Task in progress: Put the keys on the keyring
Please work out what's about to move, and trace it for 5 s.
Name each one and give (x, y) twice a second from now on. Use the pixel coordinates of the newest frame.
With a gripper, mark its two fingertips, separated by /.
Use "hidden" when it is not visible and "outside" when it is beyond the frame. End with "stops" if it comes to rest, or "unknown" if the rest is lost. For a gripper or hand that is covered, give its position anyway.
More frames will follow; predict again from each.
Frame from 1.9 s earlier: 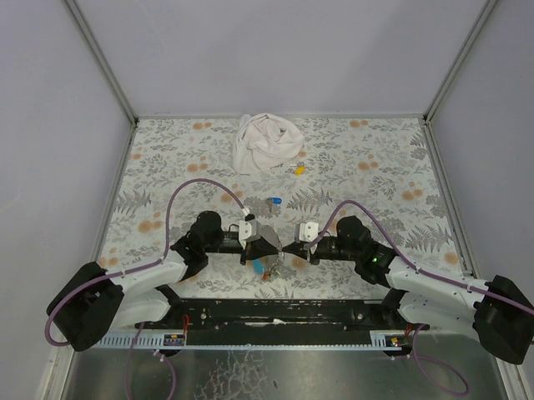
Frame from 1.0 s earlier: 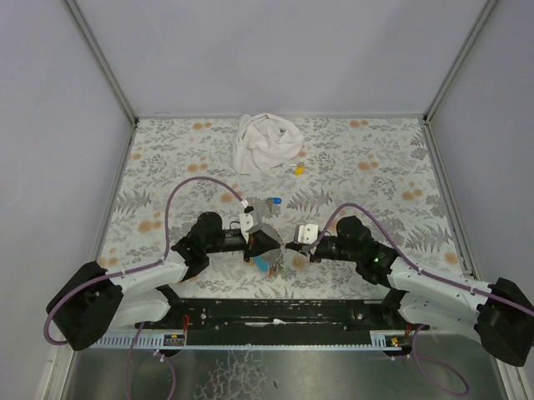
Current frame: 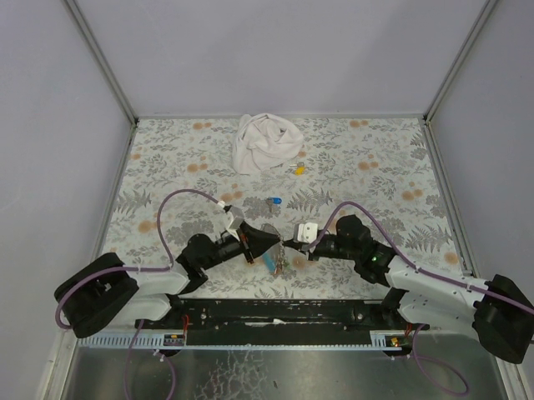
robot's left gripper: (279, 235)/(279, 235) (272, 228)/(273, 231) (273, 233)/(277, 239) (274, 239)/(275, 246) (282, 242)/(282, 248) (284, 243)/(283, 248) (285, 246)/(285, 246) (284, 238)/(284, 238) (282, 235)/(282, 235) (279, 232)/(279, 232) (273, 230)/(275, 232)

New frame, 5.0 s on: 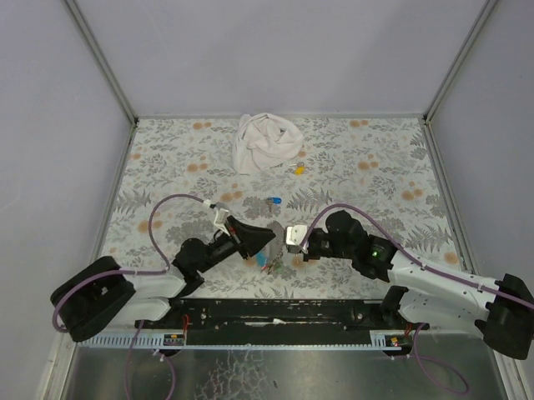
robot's left gripper: (273, 230)/(275, 232) (274, 234)/(277, 240) (281, 241)/(282, 249) (283, 248)/(283, 249) (283, 239)/(283, 239) (279, 237)/(279, 237) (276, 233)/(276, 233) (276, 231)/(276, 231) (274, 232)/(274, 233) (277, 234)/(277, 234) (276, 240)/(276, 240)
robot's right gripper: (286, 243)/(286, 243) (287, 241)/(287, 241) (286, 243)/(286, 243) (286, 246)/(286, 246) (286, 242)/(286, 242) (286, 242)/(286, 242) (284, 243)/(284, 243) (282, 243)/(282, 243) (283, 248)/(283, 244) (287, 257)/(290, 245) (299, 255)/(318, 233)

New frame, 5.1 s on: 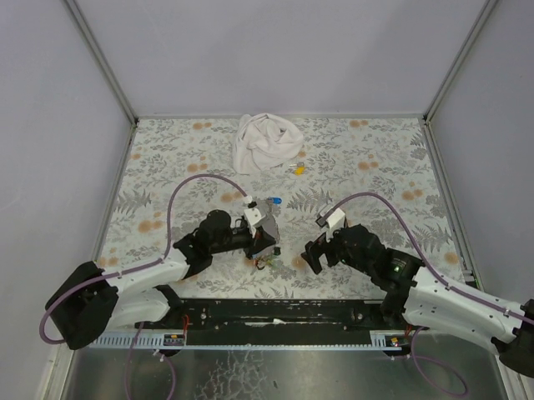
metal keyring holder with tagged keys: (267, 238) (269, 245) (270, 251) (270, 248) (270, 249) (268, 248) (266, 248) stops
robot's left gripper: (277, 241)/(277, 241) (286, 252)/(286, 252) (287, 248)/(290, 255) (269, 244)/(276, 250) (273, 244)/(279, 247) (255, 243)/(260, 245) (252, 242)/(258, 244) (254, 243)/(259, 244) (256, 244)/(262, 246) (257, 245)/(263, 247) (270, 255)/(274, 257)
robot's right gripper: (302, 254)/(323, 235) (311, 239)/(337, 229) (310, 243)/(335, 230) (298, 255)/(315, 241) (288, 256)/(300, 243) (286, 257)/(294, 248) (284, 255)/(289, 250) (279, 255)/(283, 251) (276, 257)/(278, 254) (275, 260)/(276, 257) (287, 249)/(291, 244)

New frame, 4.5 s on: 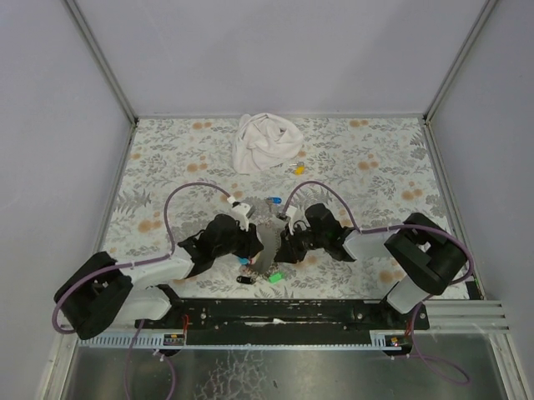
robot's left gripper: (258, 244)/(264, 246) (271, 255)/(274, 257) (273, 259)/(276, 260) (277, 259)/(277, 259) (277, 250)/(277, 250) (274, 249)/(275, 249) (275, 254)/(275, 254) (275, 258)/(275, 258) stops
robot's right gripper: (275, 259)/(276, 257) (288, 248)/(292, 244) (289, 248)/(293, 243) (289, 247)/(293, 243) (284, 251)/(287, 244) (281, 253)/(283, 246) (278, 254)/(279, 247) (278, 256)/(278, 253) (276, 257)/(276, 254) (275, 260)/(274, 256) (274, 258)/(274, 258)

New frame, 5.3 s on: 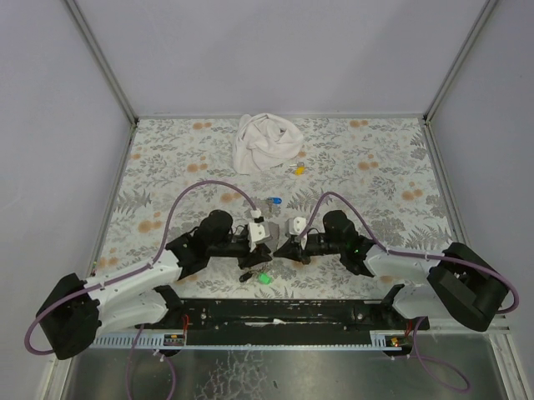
robot's left gripper: (272, 254)/(273, 259) (266, 252)/(269, 258) (265, 245)/(267, 249) (268, 251)/(269, 254) (271, 256)/(272, 257) (272, 254)/(272, 255) (273, 251)/(273, 251) (274, 252)/(274, 253) (273, 255)/(274, 256) (275, 257)/(275, 257) (262, 245)/(265, 251)
robot's right gripper: (274, 254)/(274, 254) (274, 251)/(274, 251) (274, 250)/(274, 250) (274, 250)/(274, 250) (275, 251)/(275, 251) (274, 250)/(274, 250) (282, 243)/(284, 236) (281, 252)/(282, 244) (276, 255)/(275, 248) (274, 253)/(274, 252) (272, 244)/(272, 244)

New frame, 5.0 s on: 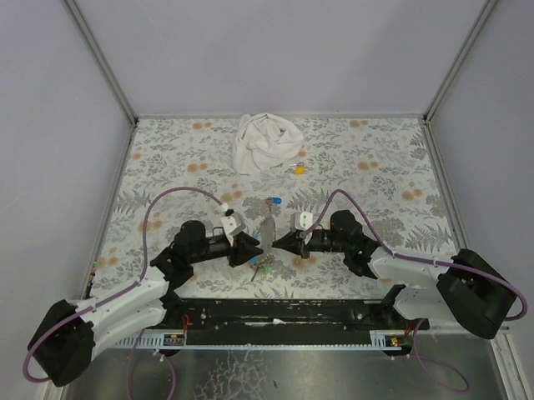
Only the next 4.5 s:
metal keyring holder with tagged keys: (264, 242) (269, 247) (262, 242) (262, 245) (264, 243) (259, 252) (253, 261) stops
robot's left gripper: (262, 245)/(264, 251) (255, 230)/(258, 237) (255, 224)/(258, 231) (261, 233)/(262, 236) (262, 239)/(262, 239) (264, 237)/(264, 237) (268, 254)/(268, 254) stops
robot's right gripper: (272, 244)/(272, 244) (266, 231)/(266, 231) (264, 231)/(264, 231) (263, 235)/(263, 235) (265, 238)/(265, 238) (275, 244)/(277, 236) (283, 239)/(287, 230) (275, 259)/(275, 251) (268, 258)/(268, 251) (267, 257)/(267, 254)

